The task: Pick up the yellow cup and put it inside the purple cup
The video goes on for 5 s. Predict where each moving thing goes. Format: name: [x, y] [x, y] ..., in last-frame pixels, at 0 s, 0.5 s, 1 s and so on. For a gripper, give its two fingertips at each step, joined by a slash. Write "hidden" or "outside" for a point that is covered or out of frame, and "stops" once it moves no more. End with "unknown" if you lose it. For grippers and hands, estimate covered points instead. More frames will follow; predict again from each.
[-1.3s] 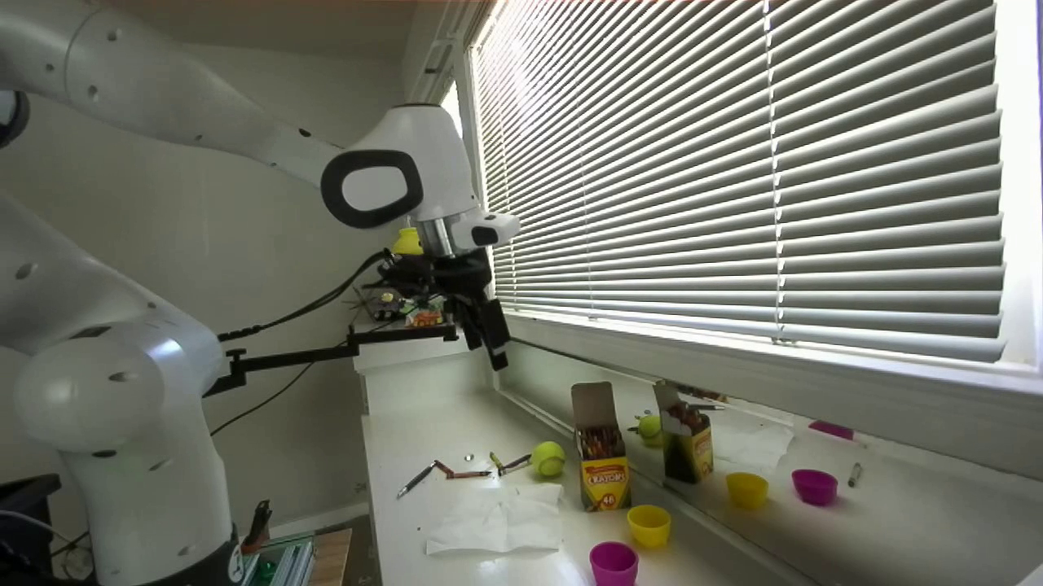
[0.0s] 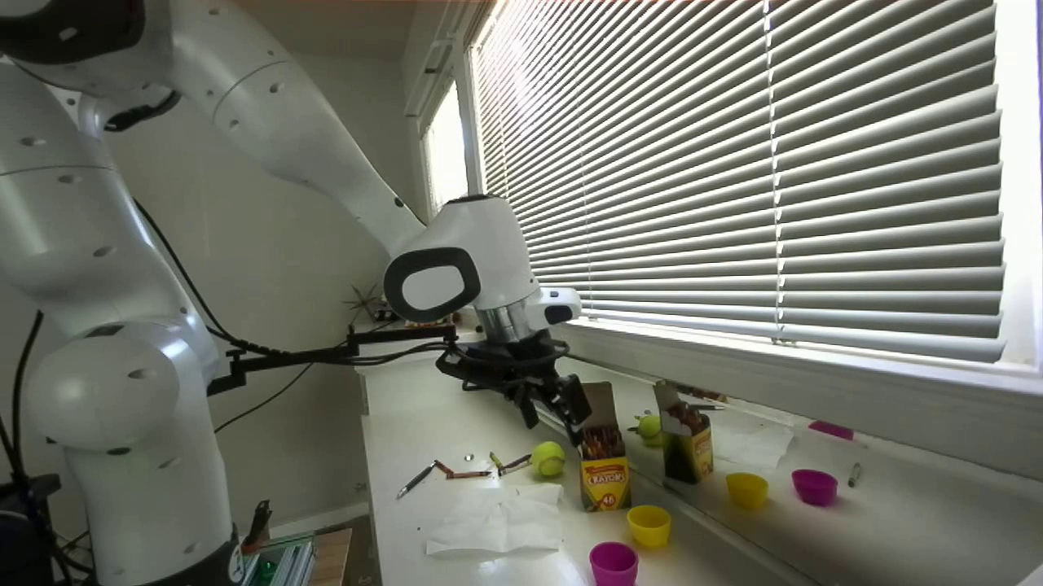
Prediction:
yellow cup: [649, 526] [649, 526] [649, 526] [649, 526] [649, 526] [653, 517] [662, 488] [645, 480] [614, 494] [617, 503] [611, 517]
gripper: [577, 441]/[535, 425] [595, 457]/[546, 446] [618, 465]/[564, 458] [645, 491]/[589, 484] [649, 516]/[610, 510] [642, 521]/[634, 520] [653, 478]/[649, 478] [630, 483]/[626, 483] [599, 491]/[595, 491] [603, 499]/[599, 499] [594, 517]/[590, 516]

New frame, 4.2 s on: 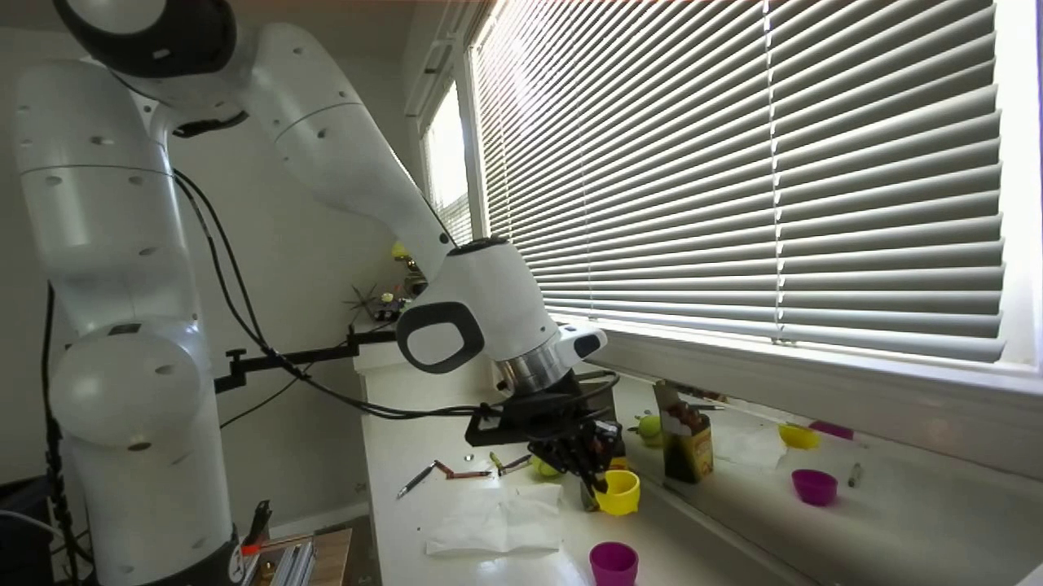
yellow cup: [616, 492] [617, 510] [606, 521] [606, 519] [608, 522] [608, 529] [608, 530] [607, 531] [606, 529] [609, 534] [610, 541]
gripper: [602, 491]/[598, 491] [601, 509]/[597, 508] [591, 517]/[587, 516] [590, 514]/[586, 514] [592, 517]/[588, 516] [592, 525]/[589, 525] [592, 527]/[588, 526] [591, 526]/[587, 526] [592, 523]/[589, 522] [594, 532]/[590, 531] [596, 533]/[592, 532]

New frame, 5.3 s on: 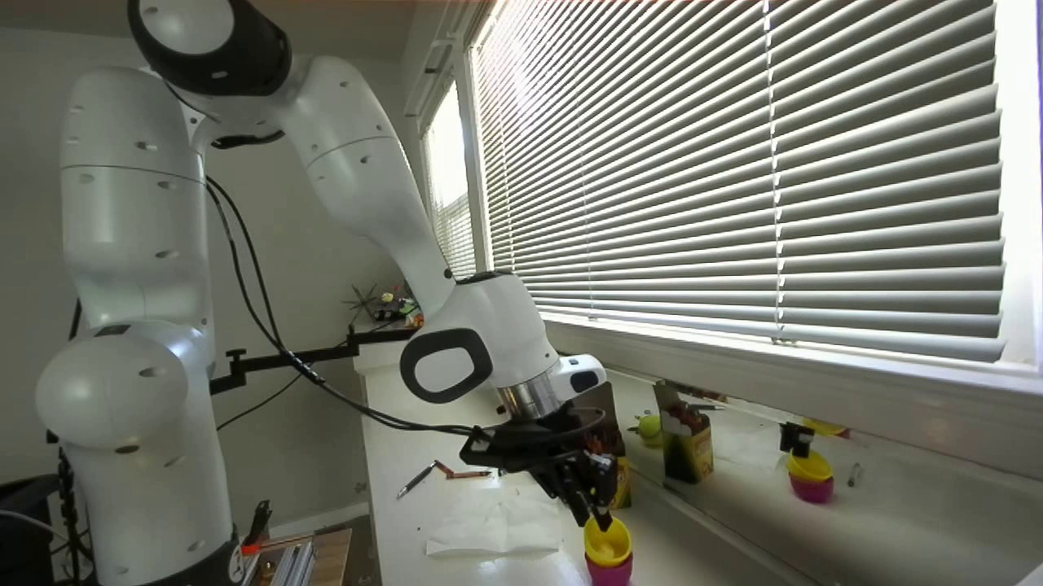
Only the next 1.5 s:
gripper: [605, 524]/[586, 521] [627, 492]/[581, 490] [647, 527]/[597, 516] [609, 516]/[577, 501]

